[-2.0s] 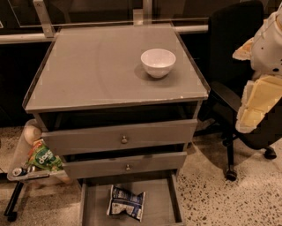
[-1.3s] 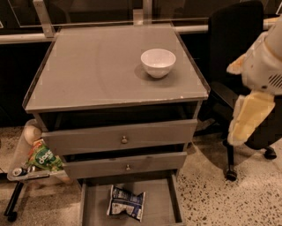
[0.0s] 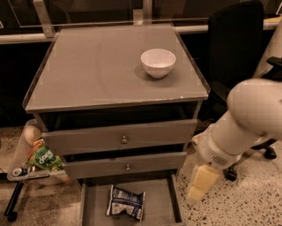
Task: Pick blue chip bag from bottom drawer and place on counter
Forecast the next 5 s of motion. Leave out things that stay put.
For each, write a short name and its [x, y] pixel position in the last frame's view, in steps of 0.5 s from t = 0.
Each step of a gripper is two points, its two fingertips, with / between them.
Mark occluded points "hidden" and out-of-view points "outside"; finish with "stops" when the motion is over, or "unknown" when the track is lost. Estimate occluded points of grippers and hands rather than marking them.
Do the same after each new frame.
robot gripper with yellow fingers: [190, 201]/[192, 139] [170, 209]/[176, 153] [162, 211]/[170, 158] [158, 214]/[166, 163] [151, 217]/[160, 169] [149, 217]/[159, 172] [146, 219]/[156, 176] [140, 222]/[152, 182] [137, 224]/[149, 186] [131, 221]/[142, 185] [127, 220]/[139, 186]

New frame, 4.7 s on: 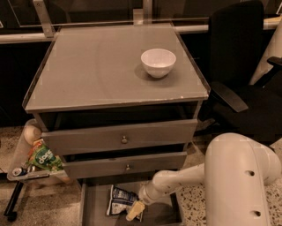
blue chip bag: [126, 203] [126, 203] [126, 203] [126, 203] [125, 206] [124, 210] [124, 209] [125, 205] [127, 201] [127, 199] [127, 197]
robot gripper with yellow fingers: [128, 219]/[140, 185] [126, 220]/[138, 186] [124, 220]/[136, 187] [123, 221]/[134, 189] [123, 217]/[132, 195] [124, 212]/[128, 202] [124, 209]/[127, 203] [125, 205]/[128, 200] [126, 202]/[129, 196] [127, 199]/[130, 194] [128, 196]/[130, 191]

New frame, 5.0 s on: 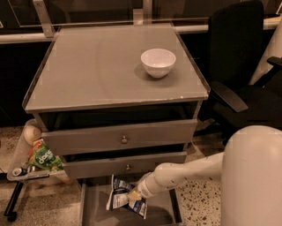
blue chip bag: [127, 197] [124, 194] [120, 192] [117, 186] [111, 173] [106, 166] [103, 155] [98, 138] [90, 114] [91, 107] [86, 91]
robot gripper with yellow fingers: [128, 196]/[130, 191] [124, 194]/[127, 188] [121, 191]/[124, 186] [117, 185]/[120, 180] [111, 172]/[114, 167] [106, 165]/[109, 160] [102, 154]/[106, 149] [98, 139]/[101, 133] [90, 115]/[94, 109] [91, 108]/[94, 102] [87, 92]/[91, 86]

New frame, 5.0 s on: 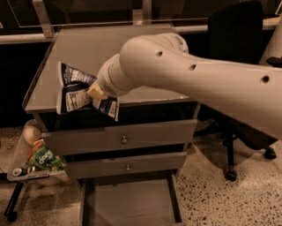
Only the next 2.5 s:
blue chip bag: [86, 91] [78, 73] [72, 71] [69, 76] [69, 76] [68, 78]
robot gripper with yellow fingers: [87, 92]/[91, 86] [78, 73]/[82, 67] [72, 72]/[75, 66] [68, 77]/[72, 71] [68, 78]/[72, 72] [68, 81]/[72, 69]

